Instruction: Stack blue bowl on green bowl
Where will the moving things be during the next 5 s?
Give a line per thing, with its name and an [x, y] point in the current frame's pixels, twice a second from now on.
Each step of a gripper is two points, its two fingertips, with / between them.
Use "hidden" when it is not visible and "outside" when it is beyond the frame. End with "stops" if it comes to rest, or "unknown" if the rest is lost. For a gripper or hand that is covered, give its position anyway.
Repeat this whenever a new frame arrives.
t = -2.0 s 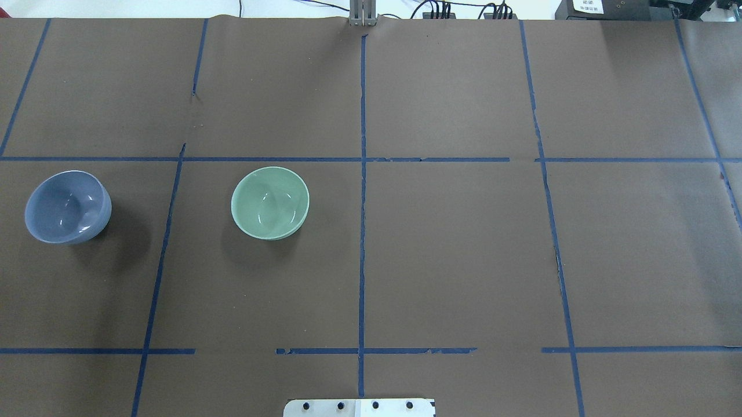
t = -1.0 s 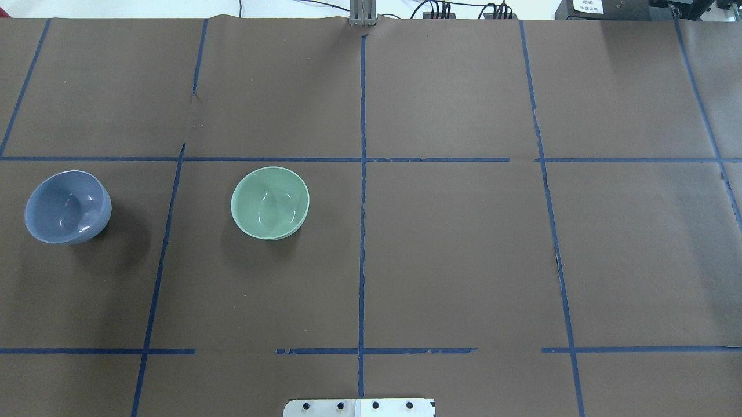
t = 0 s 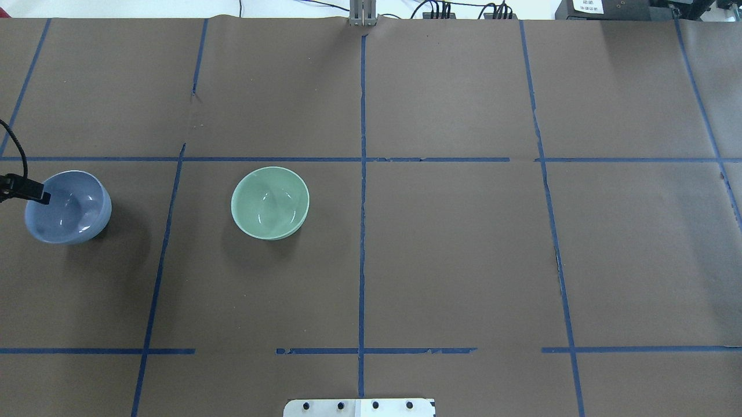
blue bowl: [68, 207] [68, 207] [68, 207] [69, 208] [75, 213] [54, 188] [43, 133] [150, 146] [245, 177] [260, 189] [266, 196]
robot's left gripper: [4, 197]/[46, 199] [13, 203]/[53, 206] [24, 210]/[57, 213] [37, 213]/[56, 214] [47, 210]/[49, 211] [21, 187]/[23, 188] [4, 139]/[7, 139] [119, 161]/[122, 160] [208, 190]/[210, 190] [227, 200]/[229, 200] [215, 203]/[240, 197]

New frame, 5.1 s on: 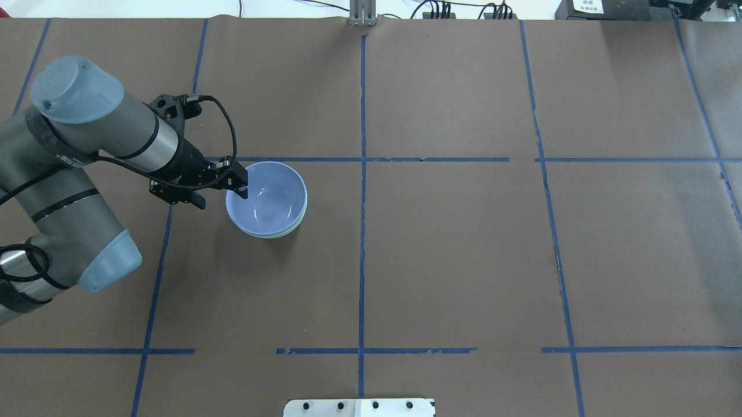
robot's left gripper: [208, 202]/[243, 194] [173, 158]/[217, 150] [68, 119]/[112, 128] outside outside outside outside outside stops

